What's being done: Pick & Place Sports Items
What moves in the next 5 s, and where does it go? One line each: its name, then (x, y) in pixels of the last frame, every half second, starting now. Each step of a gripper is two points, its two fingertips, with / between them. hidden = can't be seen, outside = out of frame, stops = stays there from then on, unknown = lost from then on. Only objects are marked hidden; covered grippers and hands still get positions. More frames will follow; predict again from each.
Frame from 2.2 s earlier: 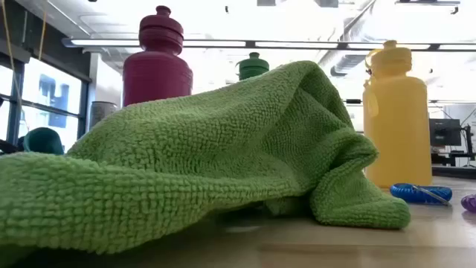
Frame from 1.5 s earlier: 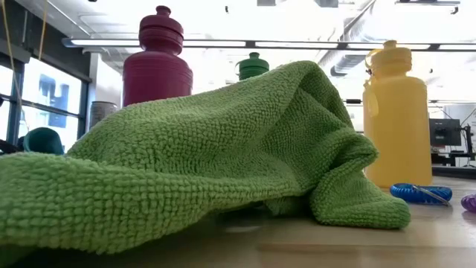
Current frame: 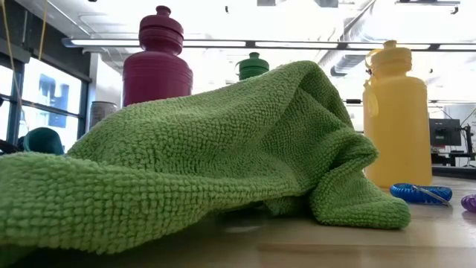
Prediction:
robot's left gripper: outside outside outside outside outside outside outside outside outside outside (173, 28)/outside

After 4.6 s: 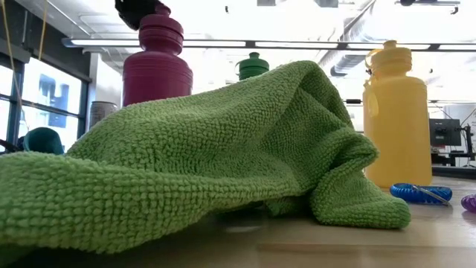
maroon water bottle: (158, 103) (158, 103) (158, 103) (158, 103) (158, 103) (160, 98) (167, 66) (188, 29) (212, 22) (227, 39) hidden
robot's left gripper: (168, 6)/outside (171, 30)/outside (173, 52)/(141, 13) (181, 50)/(151, 8) (187, 65)/(159, 29) (186, 56)/(168, 32) (189, 23)/outside outside outside (243, 25)/(246, 14) (255, 67)/(258, 58)

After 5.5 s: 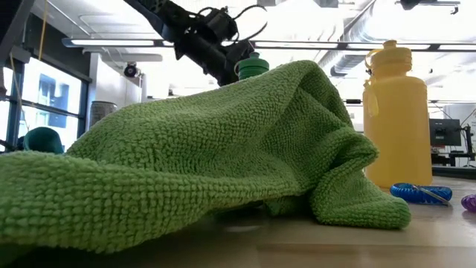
robot's left gripper: (261, 96)/(265, 88) (259, 103)/(264, 95) (261, 100)/(265, 92) (257, 67)/(260, 57) (234, 12)/outside (246, 13)/outside (256, 45)/(254, 23) (264, 36)/(263, 13) (261, 39)/(263, 14) (262, 39)/(260, 11) (265, 69)/(264, 48)

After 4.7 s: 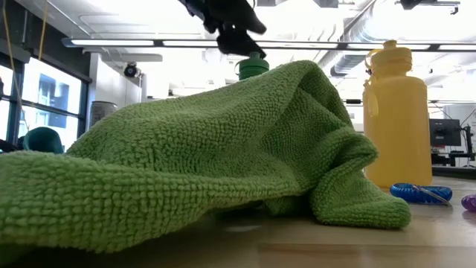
green water bottle: (254, 120) (254, 120) (254, 120) (253, 112) (249, 76) (245, 39) (226, 21) (215, 52) (222, 80) hidden hidden
robot's left gripper: (264, 50)/(262, 24) (264, 74)/(264, 54) (261, 80)/(262, 64) (260, 78)/(260, 68) (258, 72)/(260, 61) outside outside (207, 22)/(212, 14) (222, 52)/(229, 48) (229, 78)/(235, 74) (230, 90)/(237, 85)

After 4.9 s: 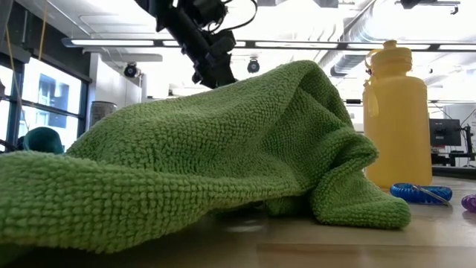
robot's left gripper: (231, 89)/(237, 84) (230, 97)/(237, 92) (226, 100)/(236, 95) (225, 83)/(234, 75) (218, 48)/(221, 31) (218, 3)/outside outside outside outside outside (268, 7)/outside

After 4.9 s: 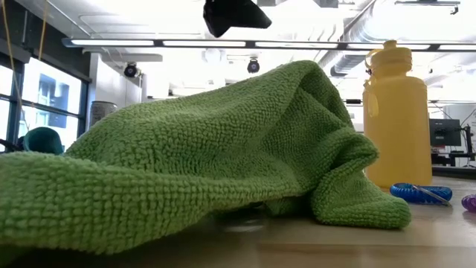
green microfiber towel: (205, 159) (205, 159) (205, 159) (206, 168) (217, 155) (243, 39) (205, 4) (186, 30) (173, 54) (164, 87) (163, 111)
robot's left gripper: (267, 8)/outside (281, 50)/outside (284, 81)/(282, 17) (281, 120)/(284, 77) (281, 77)/(281, 74) outside outside outside (185, 24)/(186, 24) (179, 62)/(179, 62) (174, 107)/(174, 107)

